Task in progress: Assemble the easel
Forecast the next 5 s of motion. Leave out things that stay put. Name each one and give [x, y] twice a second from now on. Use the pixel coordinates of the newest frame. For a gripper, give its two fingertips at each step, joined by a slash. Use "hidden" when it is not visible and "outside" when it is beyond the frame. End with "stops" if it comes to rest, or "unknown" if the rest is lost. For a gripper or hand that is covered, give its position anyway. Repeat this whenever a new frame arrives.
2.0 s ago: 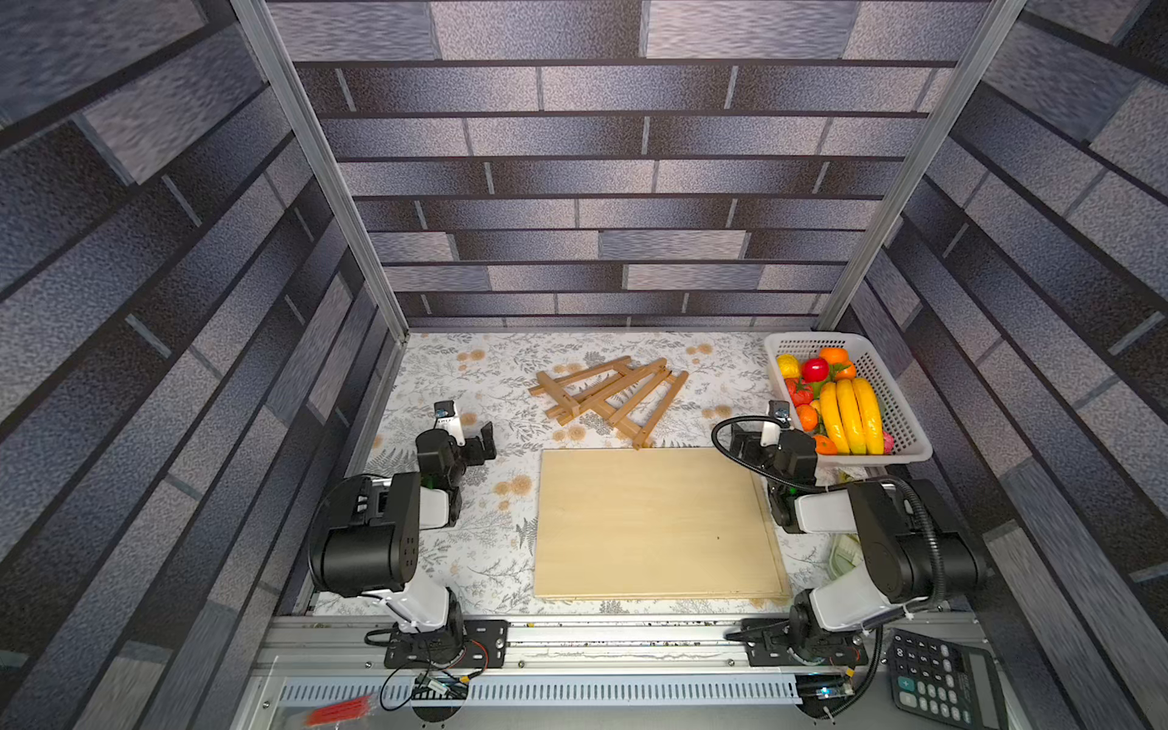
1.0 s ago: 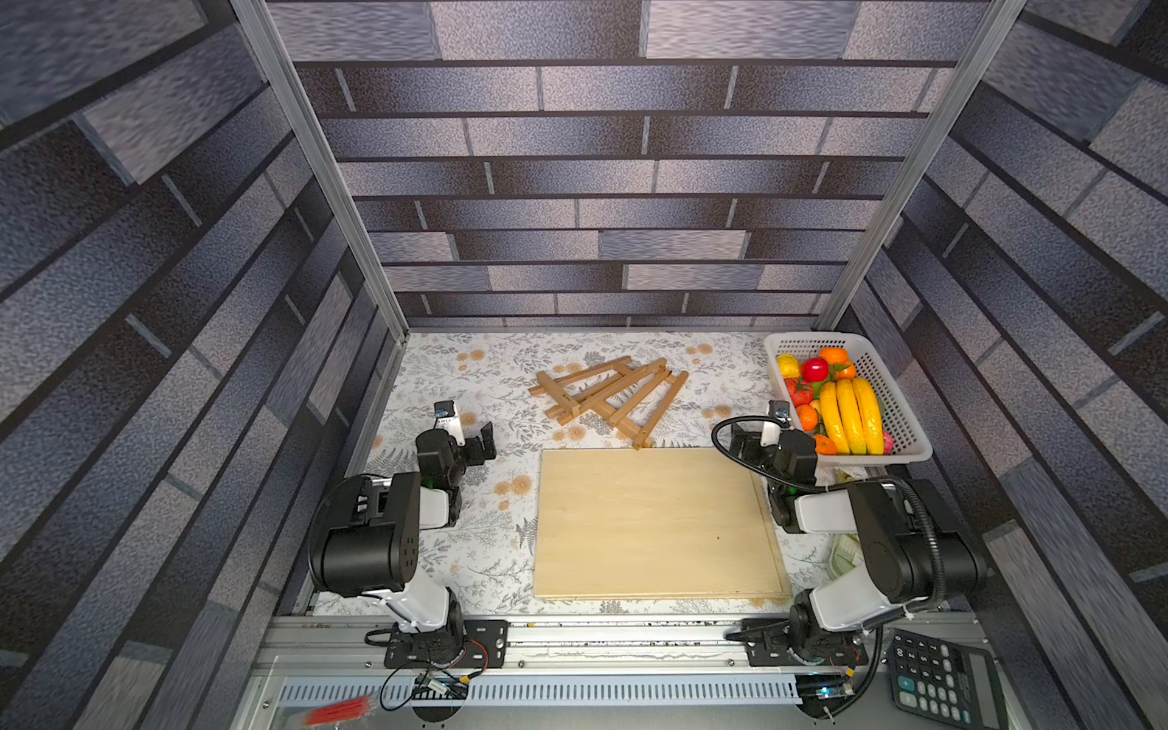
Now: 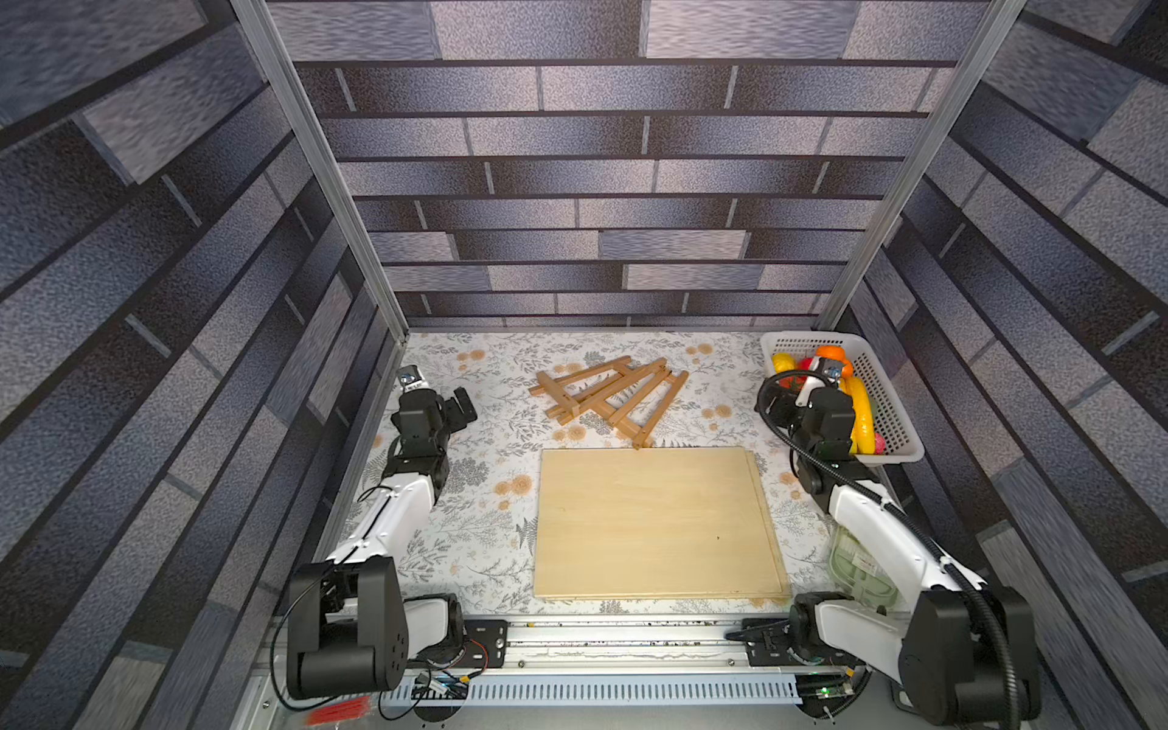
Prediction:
small wooden easel: [591, 389] [591, 389] [591, 389] [591, 389] [588, 390] [553, 345] [515, 350] [507, 356] [500, 369] [495, 376] [495, 378]
small wooden easel: [637, 400] [637, 400] [637, 400] [641, 401] [658, 404] stops
robot's left gripper: [417, 408]/[460, 391] [488, 397]/[530, 374] [533, 409]/[571, 392] [544, 404]/[572, 394] [552, 407]/[559, 405] [525, 370]/[533, 365] [489, 411]/[494, 402] [488, 400]/[492, 391] [484, 414]/[487, 405] [484, 422]/[487, 414] [497, 422]/[499, 415]
robot's right gripper: [766, 381]/[812, 395] [701, 362]/[733, 385] [664, 380]/[695, 403] [665, 387]/[698, 409] [661, 392]/[693, 414] [625, 384]/[653, 406] [529, 360]/[553, 369] [504, 373]/[528, 377] [525, 365]/[550, 368] [521, 365]/[544, 368] [542, 363]/[566, 366]

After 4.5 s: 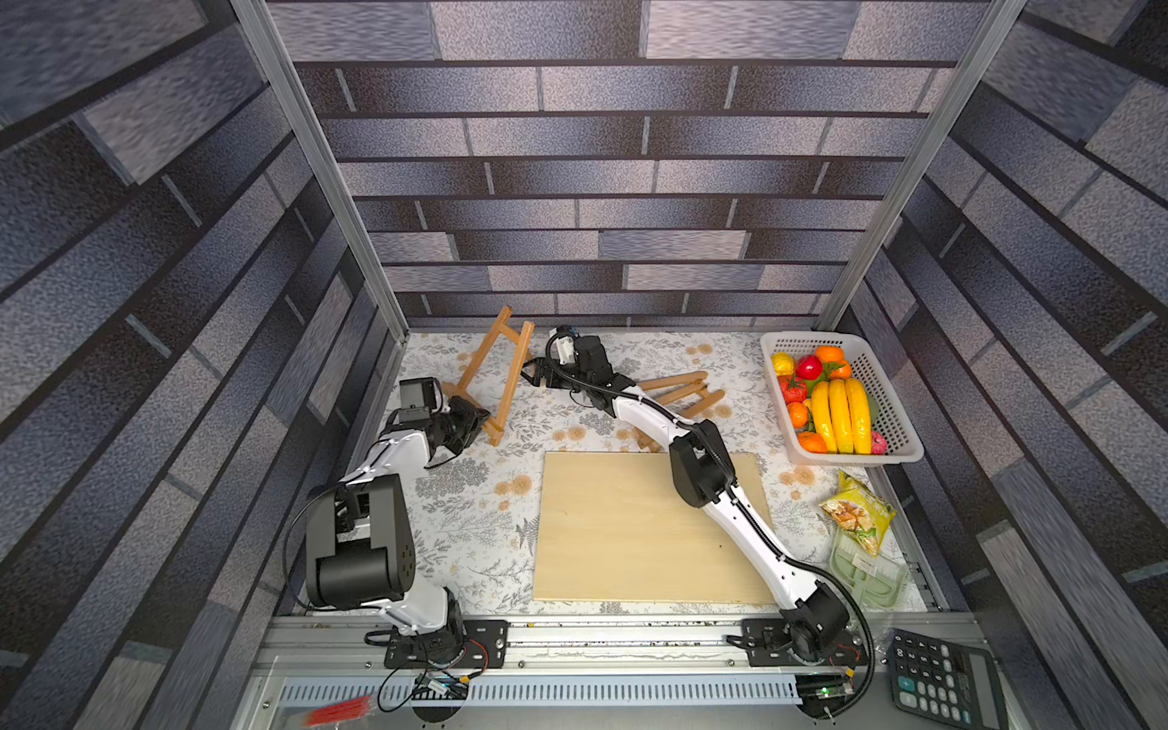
robot's left gripper: [484, 422]/[487, 414] [497, 422]/[499, 415] [485, 441]/[498, 410] [456, 454]/[476, 418] [470, 490]/[499, 454] [469, 506]/[500, 470] [487, 512]/[520, 478] [548, 434]/[584, 414] [558, 393]/[595, 383] [553, 381]/[588, 370] [557, 374]/[591, 362]
robot's right gripper: [521, 365]/[544, 368] [542, 363]/[566, 366] [553, 363]/[578, 367] [548, 335]/[571, 359] [547, 372]/[569, 403] [546, 357]/[559, 386] [551, 342]/[559, 369] [610, 275]/[626, 304] [618, 305]/[640, 334] [620, 320]/[642, 348] [620, 323]/[647, 350]

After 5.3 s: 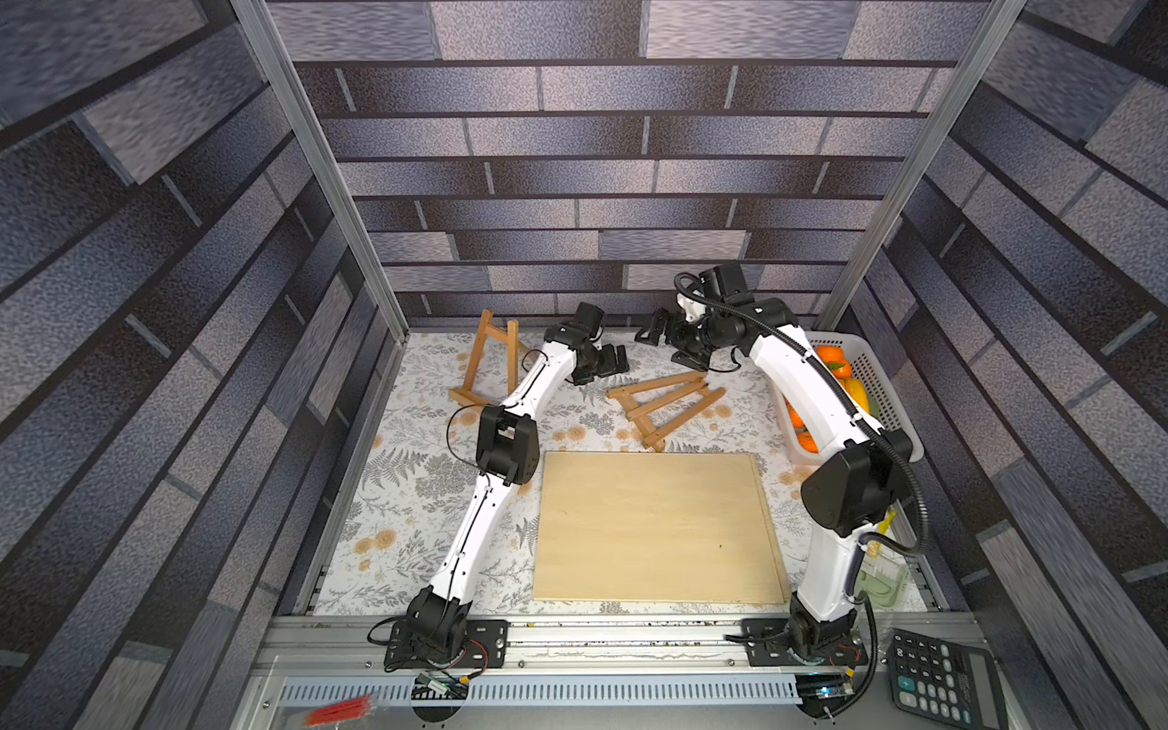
plywood board: [657, 524] [657, 524] [657, 524] [655, 524] [644, 524] [634, 522] [629, 520] [622, 508] [620, 496] [613, 486] [611, 482]
plywood board: [662, 526] [662, 526] [662, 526] [662, 526] [662, 526] [662, 526] [662, 526] [662, 526] [660, 526] [645, 520] [633, 515]
robot's left gripper: [594, 377]/[628, 367] [575, 417]/[618, 407] [523, 519]/[568, 505] [519, 525]/[560, 507] [520, 525]/[558, 507] [521, 524]/[551, 502] [530, 521]/[550, 493] [529, 493]/[540, 483] [533, 464]/[536, 460] [524, 454]/[526, 451] [523, 453]/[525, 449]
robot's right gripper: [639, 337]/[674, 357] [723, 453]/[772, 475] [734, 498]/[782, 519] [725, 495]/[767, 516] [712, 492]/[750, 514] [700, 491]/[736, 513] [700, 489]/[735, 514] [694, 485]/[726, 512] [689, 484]/[719, 512] [686, 474]/[700, 503] [694, 475]/[698, 491]

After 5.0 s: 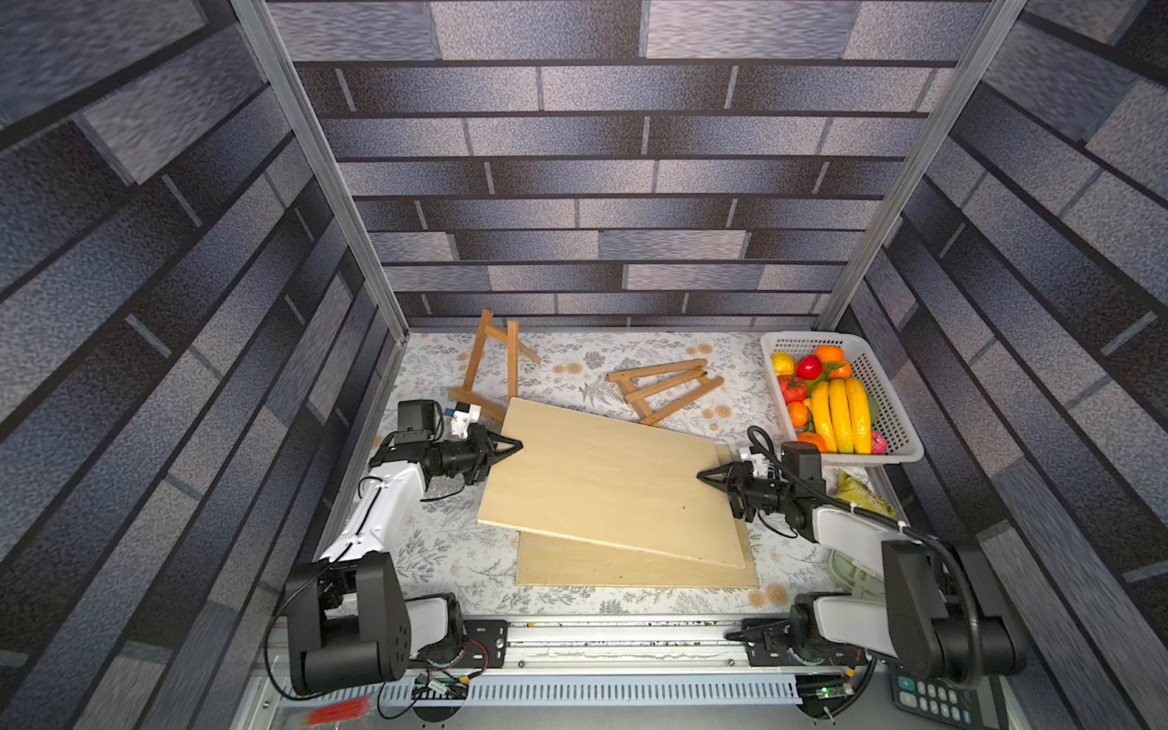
plywood board: [611, 482] [613, 462] [610, 415] [608, 367] [602, 371] [588, 369] [565, 361] [543, 350] [528, 347] [520, 349] [522, 354]
robot's left gripper: [523, 453]/[525, 449] [517, 445]/[518, 440] [507, 387]/[507, 382] [496, 364]/[495, 359] [495, 359]/[495, 355] [483, 365]/[484, 362] [459, 347]/[460, 347] [433, 323]/[436, 325] [420, 322]/[426, 327] [413, 320]/[423, 326] [423, 327]/[434, 337]
robot's right gripper: [694, 475]/[699, 490] [703, 442]/[705, 452] [708, 351]/[707, 355] [704, 333]/[704, 336] [704, 356]/[704, 359] [693, 354]/[695, 355] [668, 351]/[670, 350] [637, 360]/[640, 357] [621, 365]/[627, 361] [614, 367]/[621, 360] [610, 403]/[617, 395]

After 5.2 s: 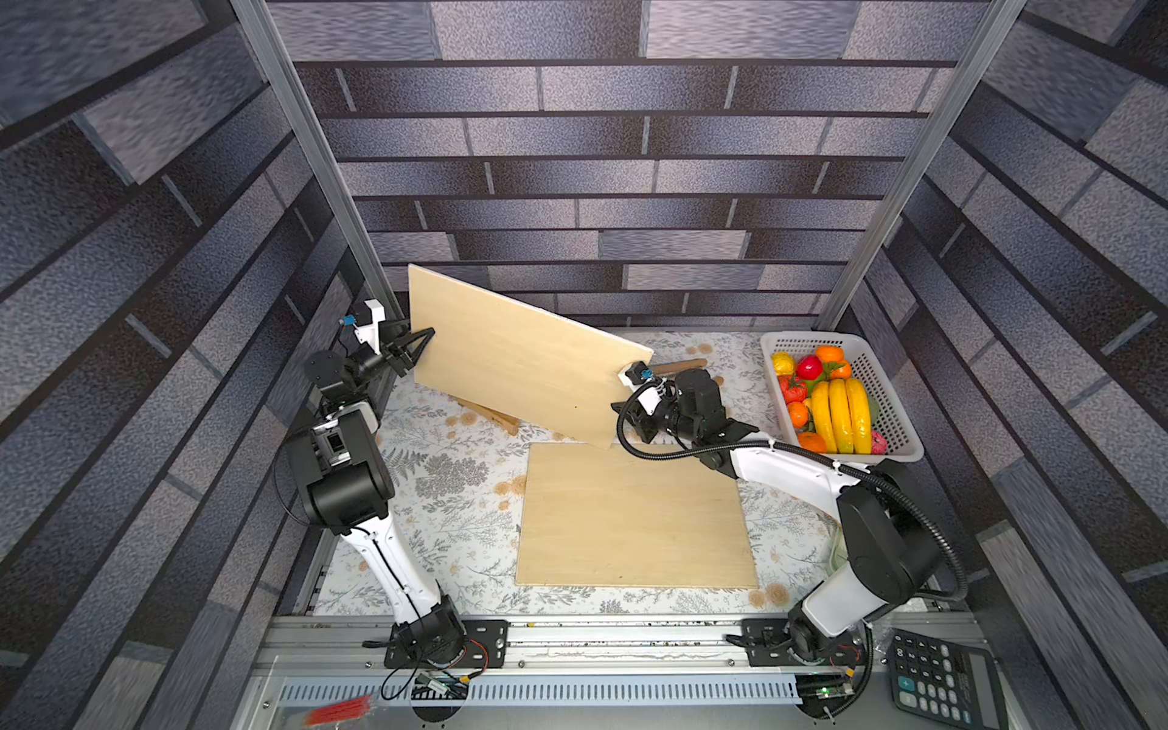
plywood board: [524, 358] [520, 362] [516, 363] [500, 362] [499, 357] [498, 352] [494, 348] [484, 343] [489, 336] stops
robot's left gripper: [424, 318]/[435, 329] [426, 322]/[436, 332] [425, 317]/[434, 327] [427, 310]/[448, 323] [411, 321]/[436, 324] [433, 344]/[451, 343] [438, 358]/[457, 351] [438, 368]/[459, 360] stops
robot's right gripper: [609, 407]/[615, 399] [601, 413]/[608, 405] [590, 414]/[597, 406] [566, 416]/[569, 412] [567, 408]/[571, 403] [562, 403]/[566, 398] [557, 397]/[561, 393] [547, 389]/[550, 385] [539, 387]/[555, 367] [546, 393]/[574, 360] [582, 374]/[618, 347]

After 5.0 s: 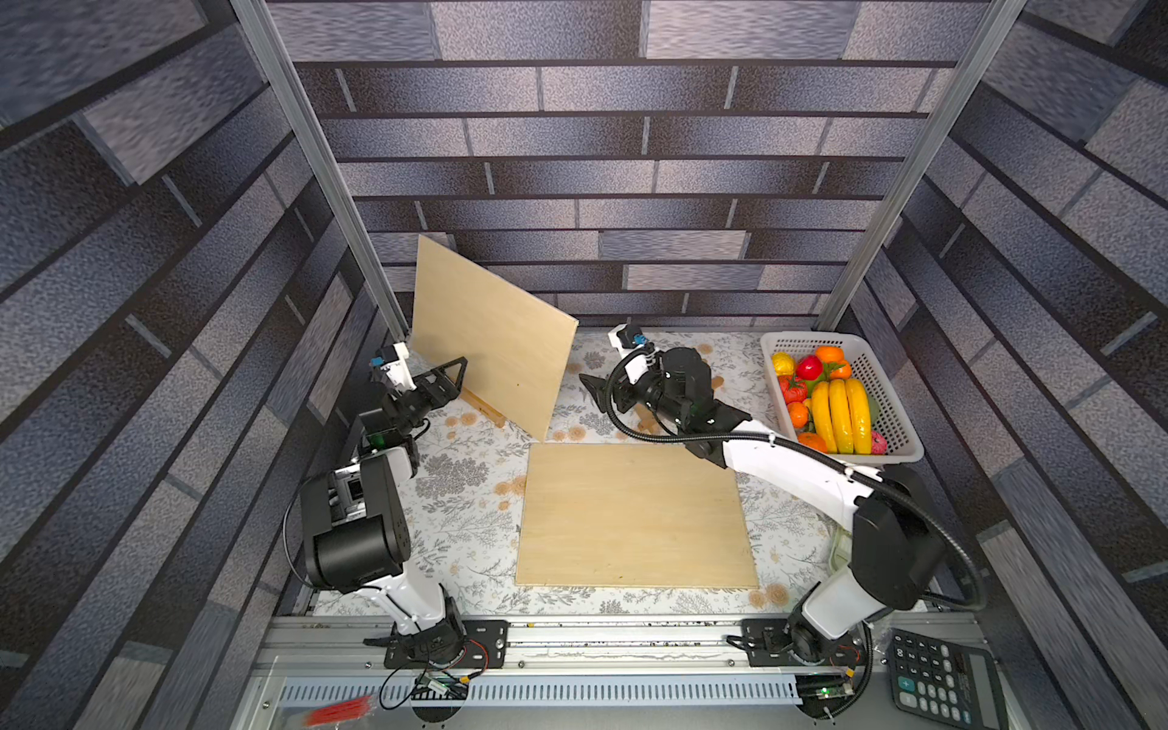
robot's left gripper: [443, 369]/[465, 359] [450, 413]/[475, 385] [473, 457]/[491, 420] [474, 442]/[490, 405] [478, 426]/[491, 391] [494, 426]/[507, 393] [501, 425]/[513, 393] [504, 429]/[516, 397] [516, 419]/[525, 390] [516, 434]/[524, 404] [500, 417]/[520, 390]
robot's right gripper: [582, 374]/[618, 347] [646, 345]/[685, 353] [598, 363]/[616, 399] [542, 355]/[547, 391] [534, 346]/[536, 380] [568, 343]/[571, 376] [574, 342]/[576, 375] [577, 344]/[580, 376] [601, 339]/[609, 371] [604, 335]/[615, 366] [630, 314]/[656, 339]

